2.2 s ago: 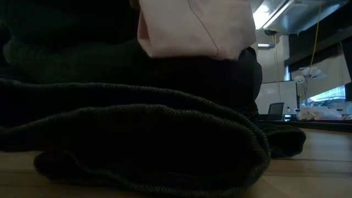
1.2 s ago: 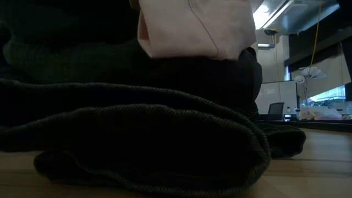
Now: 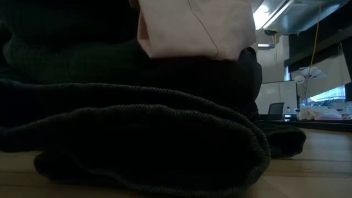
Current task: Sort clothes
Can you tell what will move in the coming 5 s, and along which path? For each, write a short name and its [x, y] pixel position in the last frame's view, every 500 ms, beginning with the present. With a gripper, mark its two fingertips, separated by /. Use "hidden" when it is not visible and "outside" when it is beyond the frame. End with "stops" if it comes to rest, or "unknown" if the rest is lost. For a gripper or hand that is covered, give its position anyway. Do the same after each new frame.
pink garment: [196, 26] [201, 18] [206, 10] [210, 3] hidden hidden hidden hidden hidden hidden hidden
right gripper: outside outside outside outside outside outside outside outside [246, 26]/[249, 32] [229, 32]/[237, 43] [212, 37]/[224, 54]

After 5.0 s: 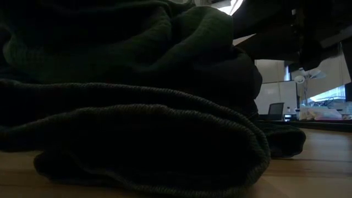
green garment: [113, 40] [113, 40] [113, 40] [113, 40] [116, 42] [120, 33] [135, 20] [158, 10] hidden hidden hidden
black drawstring garment: [159, 71] [159, 71] [159, 71] [159, 71] [161, 72] [161, 69] [157, 63] [152, 57] stops

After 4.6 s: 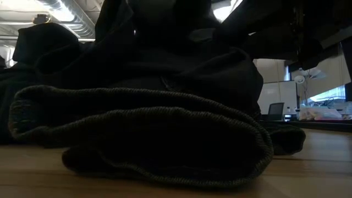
black drawstring garment: [151, 56] [151, 56] [151, 56] [151, 56] [151, 56] [151, 56] [151, 56] [150, 55] [149, 53] [149, 51] [146, 49]
dark blue jeans: [147, 128] [147, 128] [147, 128] [147, 128] [147, 128] [147, 128] [147, 128] [156, 128] [170, 130] [184, 131] [173, 124]
left gripper: outside outside outside outside outside [96, 28]/[118, 22] [91, 40]/[113, 35] outside outside outside outside
right gripper: [213, 36]/[224, 53] [213, 37]/[224, 54] [212, 37]/[224, 54] [212, 35]/[223, 53] [211, 34]/[223, 52] [211, 34]/[223, 53] [211, 35]/[223, 53] [210, 35]/[223, 53] [207, 35]/[221, 53] [205, 36]/[220, 53] [208, 35]/[222, 53]

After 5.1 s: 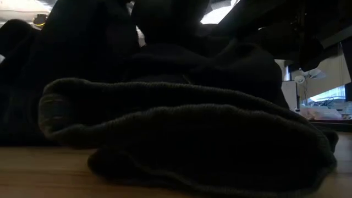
black drawstring garment: [146, 48] [143, 38] [172, 23] [176, 10] [149, 15] [177, 18] hidden hidden hidden hidden hidden
right gripper: [209, 35]/[222, 53] [209, 35]/[222, 53] [209, 34]/[221, 52] [216, 43]/[227, 59] [210, 37]/[222, 53] stops

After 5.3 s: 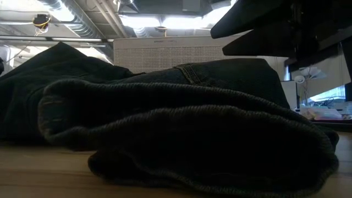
dark blue jeans: [171, 122] [171, 122] [171, 122] [167, 122] [160, 121] [154, 120] [124, 115] [155, 112] [176, 110] [181, 110] [189, 110]
left gripper: outside [64, 26]/[80, 20] [57, 53]/[74, 50] [54, 68]/[73, 66] [53, 77]/[75, 74] [52, 85]/[77, 81] [63, 77]/[83, 74] [70, 58]/[86, 55] [80, 43]/[94, 39] [92, 41]/[107, 36] [95, 49]/[111, 37]
right gripper: [211, 35]/[223, 51] [274, 12]/[282, 10] outside outside outside [207, 50]/[227, 70] [162, 40]/[179, 52] [193, 37]/[210, 45] [216, 36]/[234, 40] [216, 31]/[232, 33] [208, 25]/[220, 28]

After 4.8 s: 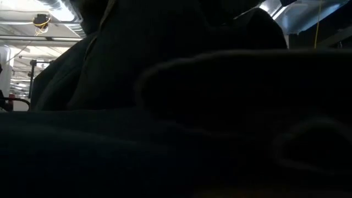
dark blue jeans: [184, 110] [195, 110] [176, 99] [195, 107] [102, 50] [150, 14] [195, 22] [216, 25] hidden hidden hidden
left gripper: [96, 44]/[113, 38] [92, 57]/[109, 34] outside [87, 7]/[91, 4] outside outside outside outside [79, 15]/[84, 12] outside outside
right gripper: [208, 25]/[220, 28] outside outside outside outside outside outside outside [179, 54]/[193, 59] outside outside

